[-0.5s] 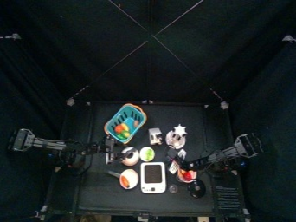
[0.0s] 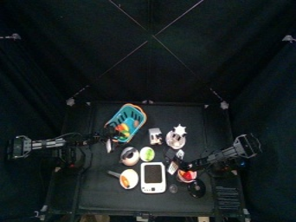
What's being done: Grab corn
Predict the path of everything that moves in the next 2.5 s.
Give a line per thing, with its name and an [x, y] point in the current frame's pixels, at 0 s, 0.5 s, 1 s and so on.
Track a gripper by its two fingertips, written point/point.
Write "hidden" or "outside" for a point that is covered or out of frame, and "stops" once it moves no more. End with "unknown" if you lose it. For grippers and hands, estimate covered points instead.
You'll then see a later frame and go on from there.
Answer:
left gripper: [124, 131]/[122, 138] [124, 126]/[124, 133] [126, 123]/[127, 131] [130, 125]/[129, 133] [134, 129]/[132, 137] [138, 132]/[134, 141]

